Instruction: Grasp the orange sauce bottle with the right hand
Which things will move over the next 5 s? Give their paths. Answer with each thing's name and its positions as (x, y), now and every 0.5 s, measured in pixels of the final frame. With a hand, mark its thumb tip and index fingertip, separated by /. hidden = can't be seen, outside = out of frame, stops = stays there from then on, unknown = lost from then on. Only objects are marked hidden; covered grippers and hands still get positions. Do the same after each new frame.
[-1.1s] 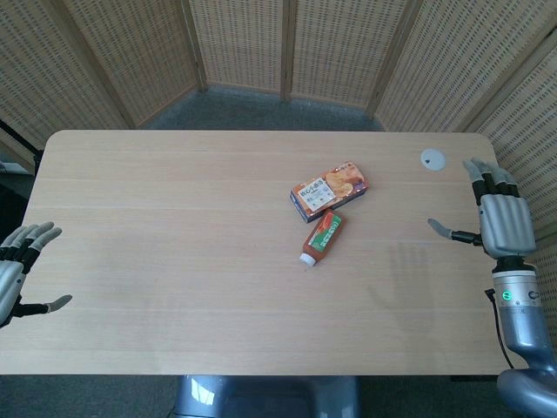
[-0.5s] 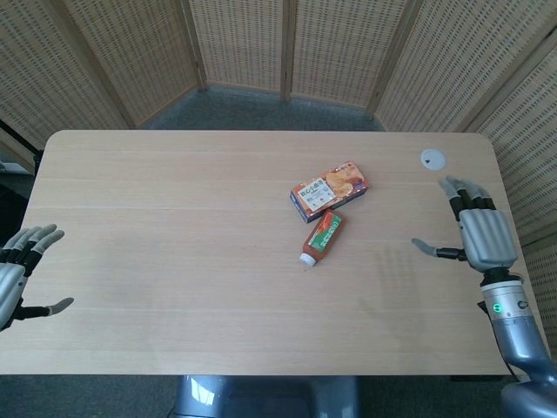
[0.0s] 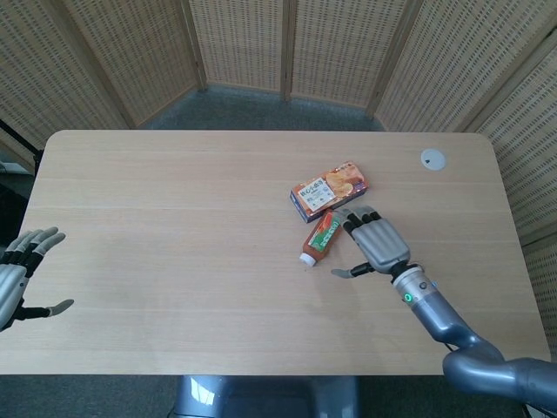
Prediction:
orange sauce bottle: (323, 238) (323, 238) (323, 238) (323, 238) (341, 236) (355, 241) (354, 241) (356, 238) (357, 237) (359, 237) (359, 232)
right hand: (331, 272)/(332, 214) (300, 280)/(298, 230) (293, 275)/(290, 229) (305, 272)/(307, 231) (325, 270)/(326, 227) (349, 268)/(355, 226) (342, 260)/(340, 216) (357, 251)/(341, 216) (364, 251)/(346, 221) (363, 250)/(345, 223) (363, 246)/(348, 218)

